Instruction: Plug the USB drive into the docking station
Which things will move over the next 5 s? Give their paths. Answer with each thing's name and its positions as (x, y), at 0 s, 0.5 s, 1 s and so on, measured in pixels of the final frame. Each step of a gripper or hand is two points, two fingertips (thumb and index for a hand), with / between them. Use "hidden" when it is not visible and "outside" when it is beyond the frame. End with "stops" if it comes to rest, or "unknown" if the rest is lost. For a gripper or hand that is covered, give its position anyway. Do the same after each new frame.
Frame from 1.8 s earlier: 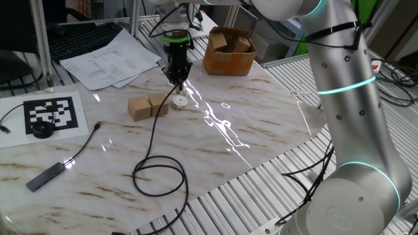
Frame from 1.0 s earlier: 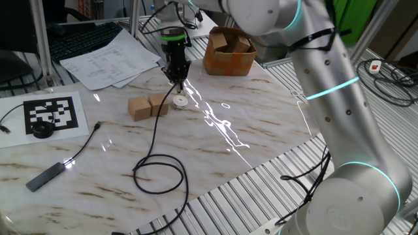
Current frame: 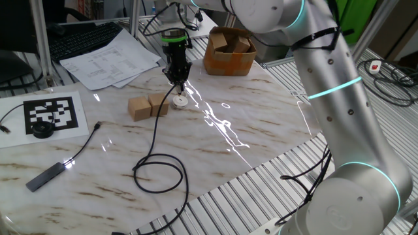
human hand: outside outside outside outside outside outside (96, 12)/(94, 19) (125, 44)/(121, 52) (149, 70)/(146, 77) (156, 72)/(154, 79) (159, 71)/(158, 78)

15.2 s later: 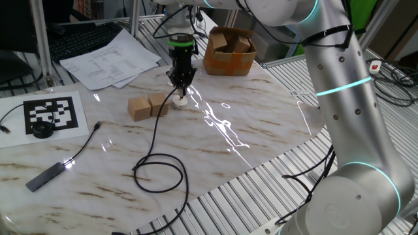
gripper: (182, 96)/(184, 96) (181, 96)/(183, 96) (181, 97)/(183, 96) (180, 97)/(182, 97) (180, 97)/(182, 97) (179, 98)/(181, 97) (176, 97)/(185, 94) (177, 90)/(186, 89) (178, 77)/(188, 76) (189, 79)/(193, 78) (193, 81)/(193, 81)

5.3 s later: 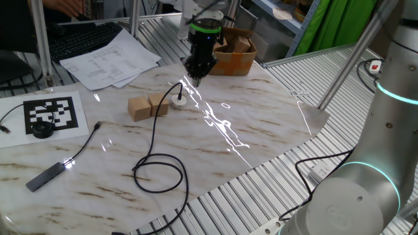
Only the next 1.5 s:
human hand: (83, 5)/(82, 13) (82, 14)/(80, 20) (82, 16)/(81, 23) (99, 19)/(97, 28)

